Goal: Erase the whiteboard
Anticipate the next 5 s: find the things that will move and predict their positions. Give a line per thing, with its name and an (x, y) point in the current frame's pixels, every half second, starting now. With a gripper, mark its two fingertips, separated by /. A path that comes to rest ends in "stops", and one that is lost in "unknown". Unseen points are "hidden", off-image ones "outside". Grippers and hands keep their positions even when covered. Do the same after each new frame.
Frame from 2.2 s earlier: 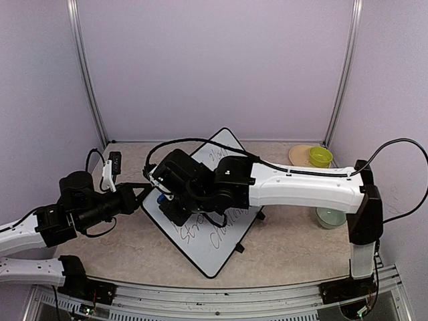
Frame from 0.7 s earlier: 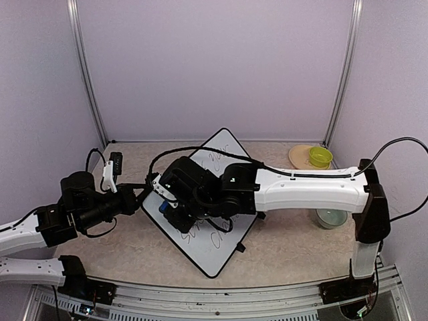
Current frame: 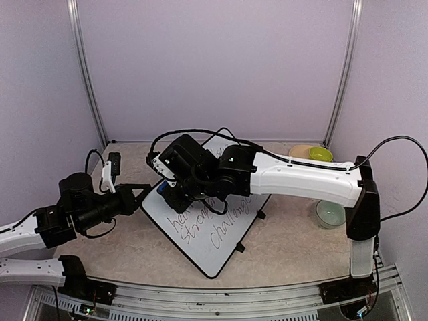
blue eraser: (165, 192) (176, 200) (177, 201) (174, 199) (172, 197) (169, 192) (182, 198) (181, 201) (174, 207) (177, 204) (167, 193)
robot's right gripper: (168, 195)/(173, 190) (178, 204)/(183, 199) (179, 205)/(184, 200) (177, 206)/(182, 202) (176, 204)/(181, 200) (172, 195)/(177, 191) (183, 202)/(188, 197) (182, 203)/(187, 198) (178, 212)/(182, 207) (182, 211)/(186, 207) (169, 195)/(174, 191)

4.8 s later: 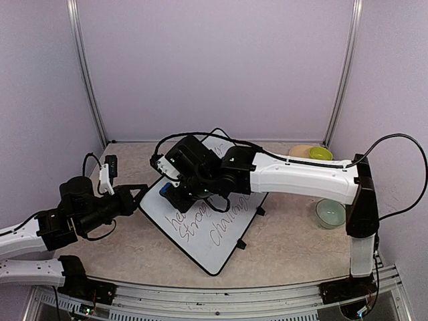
blue eraser: (167, 193) (168, 193) (173, 194) (178, 193) (182, 191) (181, 185) (184, 181) (202, 184) (210, 184) (199, 170) (189, 170)
robot's left gripper: (146, 187)/(147, 187) (145, 189)/(146, 188) (145, 189)/(146, 189) (144, 192)/(145, 191) (144, 191)/(145, 191) (143, 191)/(144, 191) (146, 189)/(146, 189) (141, 179)/(150, 177) (144, 155)/(155, 152) (159, 166)/(166, 165) (174, 166)/(179, 166)
robot's right gripper: (170, 197)/(175, 192) (174, 198)/(179, 194) (178, 199)/(183, 195) (177, 200)/(182, 196) (179, 198)/(183, 195) (194, 187)/(198, 184) (180, 184)/(184, 180) (204, 196)/(209, 191) (211, 191)/(216, 187) (200, 174)/(206, 170) (189, 176)/(195, 171)

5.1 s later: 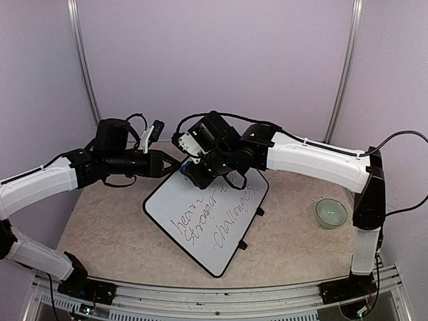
whiteboard: (211, 201) (208, 200) (206, 199) (201, 198) (205, 199) (209, 200) stops
blue eraser: (188, 171) (196, 186) (201, 193) (209, 202) (219, 209) (228, 215) (233, 200) (224, 177) (205, 167) (186, 173) (195, 188)
robot's left gripper: (176, 165)/(180, 165) (172, 164)/(177, 164) (163, 158)/(169, 158) (162, 162)/(169, 161) (161, 161)/(169, 161) (159, 160)/(167, 159) (168, 165)/(176, 165) (171, 166)/(179, 166) (177, 168)/(180, 168) stops
robot's right gripper: (189, 176)/(195, 171) (197, 191)/(202, 186) (202, 195)/(207, 190) (211, 204)/(216, 199) (223, 216)/(227, 212) (229, 220)/(233, 216) (238, 204)/(243, 200) (230, 181)/(235, 177) (205, 172)/(211, 167) (188, 178)/(193, 173) (200, 195)/(205, 191)

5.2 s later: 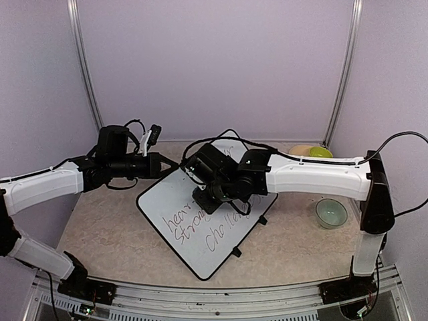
blue eraser: (199, 195) (180, 182) (161, 206) (151, 205) (154, 226) (160, 240) (158, 215) (200, 182) (203, 174) (199, 169) (198, 169)
robot's right gripper: (201, 198)/(207, 193) (180, 188)/(186, 183) (164, 211)/(168, 205) (154, 207)/(159, 201) (160, 218)/(165, 211) (169, 233)/(173, 225) (161, 203)/(166, 196) (205, 182)/(211, 177) (189, 188)/(194, 183) (192, 176)/(197, 172) (185, 182)/(190, 177)

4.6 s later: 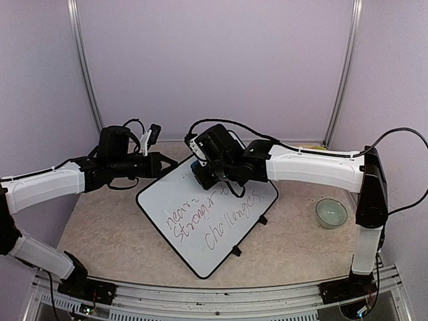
blue eraser: (199, 168) (196, 170) (187, 174) (194, 170) (193, 171) (190, 170) (191, 167) (193, 166) (196, 166) (188, 169) (186, 171)
robot's right gripper: (199, 172)/(205, 168) (173, 190)/(178, 184) (169, 193)/(174, 187) (201, 170)/(207, 166) (187, 182)/(192, 177) (208, 167)/(214, 164) (203, 170)/(208, 166) (194, 171)/(199, 167) (198, 171)/(203, 167) (197, 171)/(202, 168) (181, 176)/(187, 171)

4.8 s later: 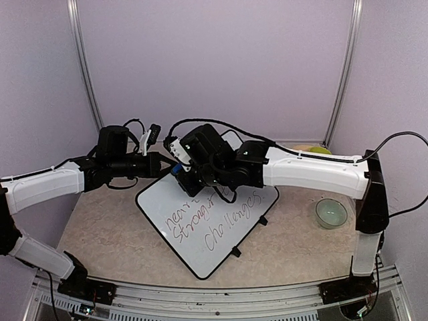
blue eraser: (179, 172) (199, 171) (196, 171) (178, 178) (180, 184) (175, 192) (168, 203) (197, 177) (216, 162) (221, 159) (214, 162)
robot's right gripper: (181, 176)/(186, 171) (200, 176)/(206, 172) (202, 176)/(207, 172) (174, 186)/(179, 181) (187, 185)/(192, 180) (175, 199)/(180, 194) (169, 209)/(173, 203) (203, 175)/(207, 172) (216, 166)/(221, 163) (222, 163)/(227, 160) (208, 168)/(213, 164)

